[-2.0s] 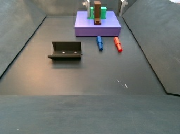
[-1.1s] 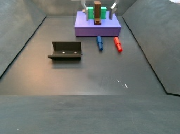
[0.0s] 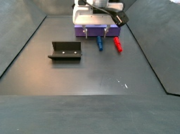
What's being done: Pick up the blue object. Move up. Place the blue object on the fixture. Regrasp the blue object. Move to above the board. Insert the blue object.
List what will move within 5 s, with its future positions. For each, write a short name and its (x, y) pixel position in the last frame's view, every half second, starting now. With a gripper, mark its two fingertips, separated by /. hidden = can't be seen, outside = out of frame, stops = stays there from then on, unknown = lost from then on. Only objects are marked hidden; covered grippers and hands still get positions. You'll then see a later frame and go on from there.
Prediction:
blue peg: (100, 43) (100, 43) (100, 43) (100, 43) (100, 43) (101, 44) (101, 44) (101, 40) (99, 35) (91, 32) (82, 33)
gripper: (86, 37)/(103, 37) (88, 39)/(104, 39) (89, 40)/(106, 39) (90, 40)/(106, 40) (95, 41)/(102, 40) (95, 41)/(102, 41) (96, 42)/(103, 42) (96, 35)/(104, 34) (96, 34)/(103, 33) (86, 29)/(94, 29) (77, 27)/(85, 28)

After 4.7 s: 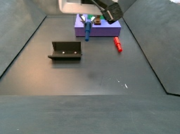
blue peg: (87, 31) (78, 34) (70, 39) (66, 43) (64, 44) stops
gripper: (82, 26)/(91, 27) (73, 28)/(82, 29) (66, 30)/(75, 31) (61, 35)/(70, 37) (59, 36)/(68, 37) (54, 35)/(73, 38) (50, 32)/(70, 35) (46, 30)/(67, 32) (43, 30)/(64, 31) (44, 28)/(66, 29) (46, 26)/(68, 29)

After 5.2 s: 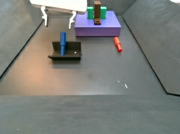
blue peg: (63, 43) (63, 43) (63, 43) (63, 43) (62, 43) (61, 43) (62, 43) (61, 43) (60, 43) (53, 14) hidden
gripper: (46, 26)/(68, 29) (49, 34)/(70, 37) (50, 35)/(71, 38) (51, 36)/(71, 39) (52, 37)/(72, 40) (55, 37)/(68, 39) (57, 36)/(66, 38) (57, 37)/(66, 38) (56, 37)/(65, 38) (48, 7)/(59, 9) outside

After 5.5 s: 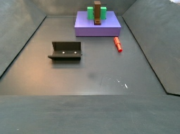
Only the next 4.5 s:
blue peg: hidden hidden hidden hidden (96, 4) (96, 4) (96, 4) (96, 6) (96, 7) (96, 8)
gripper: outside outside outside outside outside outside outside outside (92, 2)/(98, 2) (91, 3)/(98, 3)

